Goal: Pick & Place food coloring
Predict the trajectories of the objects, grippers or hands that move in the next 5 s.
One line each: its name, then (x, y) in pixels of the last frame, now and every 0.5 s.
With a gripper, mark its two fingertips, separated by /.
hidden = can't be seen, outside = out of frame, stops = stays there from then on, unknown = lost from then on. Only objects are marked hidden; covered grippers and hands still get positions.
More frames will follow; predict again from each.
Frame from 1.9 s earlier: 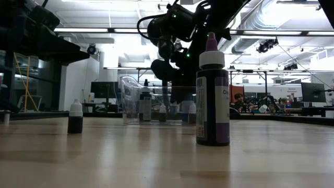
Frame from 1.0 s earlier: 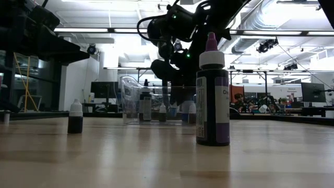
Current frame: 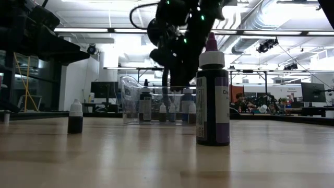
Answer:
robot's right gripper: (171, 91)/(175, 91) (156, 42)/(159, 43) (135, 13)/(138, 19) (86, 2)/(95, 18) (71, 69)/(82, 74) (68, 95)/(81, 97) (82, 101)/(92, 97) (79, 73)/(90, 71) (64, 56)/(92, 67) (63, 74)/(91, 84) (66, 86)/(93, 95)

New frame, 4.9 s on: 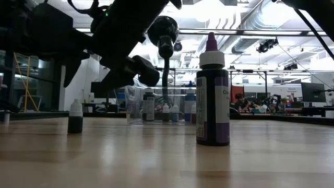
small dark dropper bottle: hidden hidden hidden hidden hidden hidden (73, 115) (71, 105) (79, 75) (96, 59) (131, 54)
robot's right gripper: (66, 85)/(94, 94) (56, 97)/(85, 106) (62, 103)/(89, 110) (66, 106)/(90, 112) (67, 107)/(87, 112) (69, 109)/(82, 113) (70, 110)/(78, 113) (68, 106)/(74, 108) (70, 66)/(76, 68) (87, 51)/(92, 53) (125, 51)/(129, 52)

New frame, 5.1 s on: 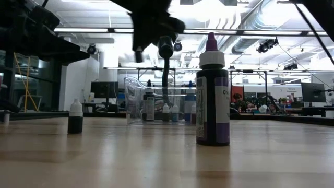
small dark dropper bottle: (139, 53) (171, 67) (175, 86) (174, 98) (173, 105) (172, 110) stops
robot's right gripper: (133, 50)/(137, 51) (166, 63)/(169, 64) (172, 79)/(175, 80) (171, 98)/(174, 98) (170, 101)/(174, 102) (170, 105)/(174, 106) (170, 105)/(174, 105) (168, 104)/(176, 105) (168, 104)/(176, 105) (167, 103)/(175, 104) (165, 98)/(173, 98)

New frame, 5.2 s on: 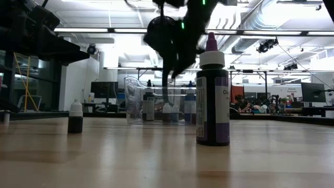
small dark dropper bottle: (76, 117) (76, 117) (76, 117) (76, 117) (76, 117) (76, 117) (76, 117) (75, 117) (73, 97) (99, 80) (132, 64)
robot's right gripper: (164, 80)/(171, 80) (140, 11)/(146, 17) outside (88, 24)/(94, 33) (79, 78)/(87, 83) (65, 104)/(78, 105) (68, 111)/(79, 111) (71, 111)/(77, 111) (69, 99)/(73, 100) (82, 31)/(84, 33) (115, 11)/(118, 14)

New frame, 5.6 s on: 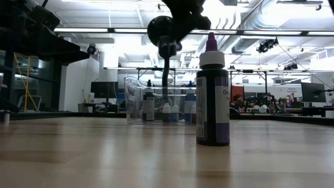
small dark dropper bottle: (172, 46) (177, 72) (182, 99) (183, 109) (183, 110) (183, 113) stops
robot's right gripper: (170, 42)/(172, 43) (180, 78)/(181, 78) (180, 96)/(182, 97) (180, 103)/(182, 104) (179, 104)/(182, 104) (179, 104)/(183, 104) (177, 102)/(183, 103) (175, 66)/(180, 69) (192, 29)/(195, 36) (222, 15)/(222, 25) (254, 43)/(250, 56)

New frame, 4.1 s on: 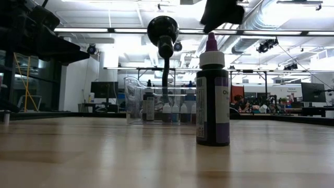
large violet food coloring bottle: (213, 94) (213, 94) (213, 94) (213, 94) (212, 94) (210, 94) (209, 93) (209, 93) (209, 93) (201, 88) (157, 33)
robot's right gripper: (199, 26)/(202, 33) (231, 15)/(230, 26) (257, 49)/(251, 62) (245, 53)/(232, 63) (219, 57)/(202, 75) (224, 48)/(203, 71) (210, 48)/(192, 71) (204, 51)/(189, 73) (203, 56)/(192, 71) (194, 57)/(188, 67) outside/(150, 12)

